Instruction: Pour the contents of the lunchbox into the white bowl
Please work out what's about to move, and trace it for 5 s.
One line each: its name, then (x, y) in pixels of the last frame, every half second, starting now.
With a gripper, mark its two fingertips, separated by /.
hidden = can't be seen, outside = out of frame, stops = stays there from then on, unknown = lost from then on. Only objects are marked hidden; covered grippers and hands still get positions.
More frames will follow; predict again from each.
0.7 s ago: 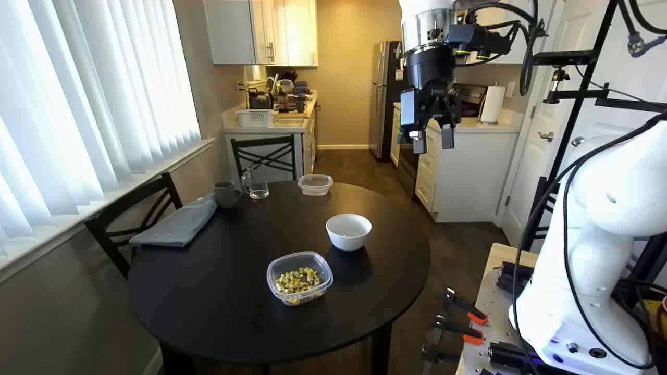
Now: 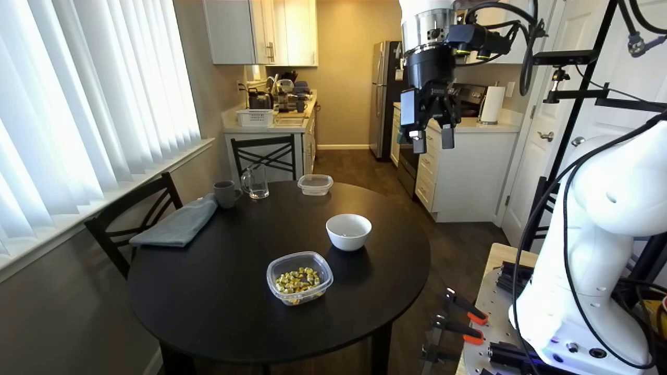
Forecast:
clear plastic lunchbox: (299, 278) (299, 278) (299, 278) (299, 278) (300, 279) (301, 279) (304, 280) (307, 281) (304, 288) (299, 295) (305, 282)
pile of small yellow pieces: (298, 282) (298, 282) (298, 282) (298, 282) (298, 283) (298, 283) (301, 284) (304, 285) (302, 293) (298, 302) (304, 289)
gripper: (448, 148)/(422, 154) (400, 156)/(373, 162) (357, 195)/(328, 197) (347, 257)/(318, 260) (335, 290)/(306, 294) (335, 289)/(306, 293) (344, 282)/(316, 286) (350, 284)/(326, 288) (342, 289)/(331, 291) (333, 288)/(329, 289) (333, 274)/(330, 274)

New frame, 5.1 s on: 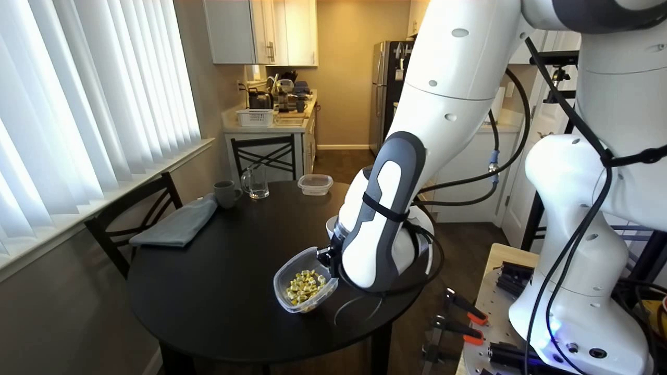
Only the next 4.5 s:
clear plastic lunchbox: (305, 280) (316, 257) (325, 232) (341, 207) (359, 197) (367, 197) (367, 192) stops
pile of small yellow pieces: (304, 288) (314, 263) (324, 238) (342, 213) (363, 205) (371, 205) (369, 204) (362, 214) (354, 225) (350, 230)
gripper: (334, 271)/(331, 271) (342, 250)/(339, 249) (348, 228)/(345, 228) (362, 191)/(359, 191) (381, 183)/(379, 184) (386, 187)/(383, 188) (385, 177)/(383, 177) (384, 180)/(383, 181) (375, 176)/(374, 177) (374, 176)/(373, 177)

